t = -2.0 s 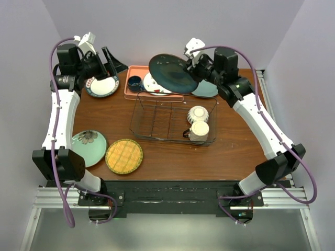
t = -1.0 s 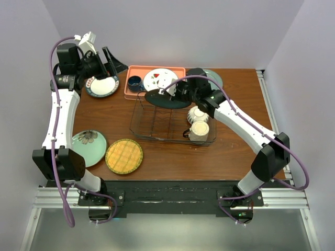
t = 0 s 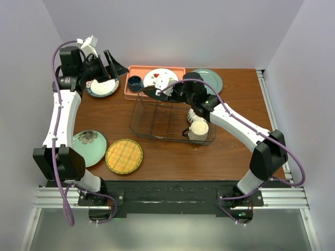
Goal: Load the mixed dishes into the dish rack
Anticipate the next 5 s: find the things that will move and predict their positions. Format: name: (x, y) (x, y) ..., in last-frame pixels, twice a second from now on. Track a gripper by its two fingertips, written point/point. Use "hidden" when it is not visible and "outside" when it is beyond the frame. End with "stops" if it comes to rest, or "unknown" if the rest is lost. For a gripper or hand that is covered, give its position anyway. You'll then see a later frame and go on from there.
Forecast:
dark teal plate: (164, 94) (163, 98) (163, 102) stops
robot's left gripper: (115, 74)/(128, 70) (116, 76)/(128, 72) (116, 78)/(128, 74) (115, 80)/(128, 76) (113, 81)/(126, 77) (107, 90)/(122, 85) (109, 109)/(124, 103) (110, 111)/(124, 105) (109, 112)/(123, 106) (110, 117)/(124, 112) (109, 118)/(123, 113)
robot's right gripper: (170, 87)/(171, 86) (169, 91)/(169, 90) (167, 96)/(167, 94) (162, 90)/(168, 79) (157, 93)/(169, 76) (152, 104)/(164, 94) (134, 145)/(145, 141) (129, 163)/(142, 164) (125, 167)/(137, 170) (126, 164)/(133, 168) (133, 165)/(134, 165)

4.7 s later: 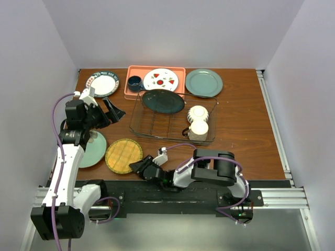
yellow woven-pattern plate: (124, 156) (128, 156) (133, 159) (134, 153) (156, 116) (164, 101) (163, 101) (161, 102) (161, 105) (161, 108) (162, 109)
robot's left gripper: (110, 118)/(124, 112) (108, 118)/(122, 112) (106, 113)/(121, 108) (105, 112)/(120, 107) (100, 101)/(116, 96) (103, 104)/(119, 100) (105, 108)/(120, 104) (106, 110)/(121, 106) stops
robot's right gripper: (131, 165)/(133, 167) (137, 165)/(137, 165) (145, 164)/(146, 164) (147, 157)/(147, 157) (174, 113)/(175, 113) (179, 104)/(180, 104) (175, 101)/(175, 100) (174, 101)/(174, 100) (170, 105)/(170, 105) (169, 106)/(172, 100) (170, 102)/(177, 95)

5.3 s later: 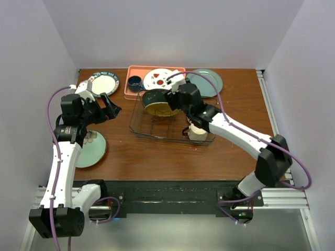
light green flower plate: (87, 149) (87, 149) (88, 148) (90, 148) (95, 146) (99, 145) (100, 145) (101, 145) (101, 147) (103, 147) (105, 147)
robot's left gripper: (104, 113)/(120, 108) (93, 128)/(109, 119) (90, 142)/(106, 134) (103, 141)/(108, 139) (110, 138)/(110, 138) (115, 140)/(117, 139) (114, 142)/(123, 140) (117, 143)/(120, 143) (118, 143)/(118, 143) (121, 138)/(121, 138) (122, 138)/(122, 138)
robot's right gripper: (171, 97)/(183, 90) (172, 109)/(188, 103) (171, 128)/(183, 123) (168, 141)/(178, 137) (168, 146)/(177, 142) (164, 150)/(173, 146) (163, 152)/(172, 147) (163, 153)/(172, 149) (163, 155)/(171, 151) (148, 165)/(157, 159) (122, 161)/(134, 154)

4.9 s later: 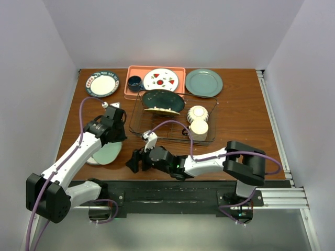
light green flower plate: (105, 147) (106, 147) (108, 147) (108, 146) (107, 146) (109, 132) (144, 96) (156, 105) (162, 108) (165, 105) (163, 108)
robot's left gripper: (122, 138)/(122, 138) (123, 138)/(123, 138) (122, 137)/(122, 137) (121, 137)/(121, 136) (119, 128)/(126, 126) (105, 121)/(125, 117) (98, 120)/(119, 115) (107, 121)/(126, 118) (115, 122)/(133, 120) (116, 124)/(134, 122) (116, 125)/(134, 123)
robot's right gripper: (126, 163)/(138, 157) (116, 154)/(129, 150) (112, 146)/(125, 142) (119, 144)/(119, 144) (119, 144)/(120, 144) (124, 133)/(124, 132) (157, 97)/(157, 97) (168, 102)/(169, 101) (173, 107)/(173, 106) (173, 103)/(173, 103) (171, 107)/(171, 106)

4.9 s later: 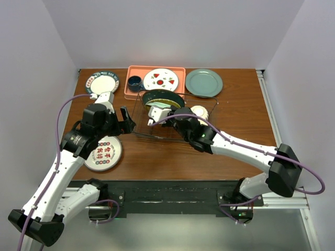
white plate with red characters: (102, 152) (102, 152) (102, 152) (102, 152) (102, 152) (102, 152) (102, 152) (102, 152) (99, 153) (106, 153) (130, 157)
robot's left gripper: (116, 125)/(134, 123) (116, 125)/(134, 123) (116, 126)/(135, 124) (117, 125)/(135, 123) (116, 124)/(134, 122) (113, 129)/(131, 126) (111, 131)/(129, 126) (99, 120)/(118, 115) (99, 126)/(119, 123) (100, 127)/(119, 125) (109, 141)/(126, 137)
robot's right gripper: (171, 106)/(171, 106) (167, 110)/(167, 110) (164, 104)/(166, 100) (161, 102)/(172, 88) (163, 104)/(180, 90) (154, 138)/(166, 135) (129, 161)/(141, 159) (112, 157)/(126, 157) (110, 152)/(119, 153) (121, 150)/(121, 150) (148, 153)/(148, 153)

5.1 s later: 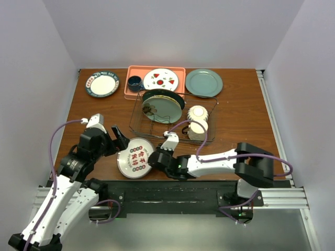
white plate with red characters: (136, 158) (145, 162) (152, 163) (159, 159) (158, 159) (159, 161) (163, 162) (162, 145) (160, 128) (164, 114) (162, 113)
robot's left gripper: (112, 145)/(128, 140) (124, 159)/(134, 154) (132, 159)/(133, 159) (139, 160)/(139, 160) (139, 161)/(139, 161) (135, 164)/(141, 160) (122, 143)/(137, 138) (108, 134)/(125, 130) (109, 133)/(127, 131) (116, 136)/(133, 135) (116, 135)/(133, 134)
robot's right gripper: (153, 155)/(153, 155) (164, 160)/(164, 160) (170, 162)/(171, 163) (167, 164)/(174, 165) (169, 164)/(170, 164) (169, 164)/(170, 165) (175, 165)/(175, 165) (172, 159)/(172, 159) (173, 126)/(174, 126) (172, 111)/(173, 110) (170, 109)/(170, 108)

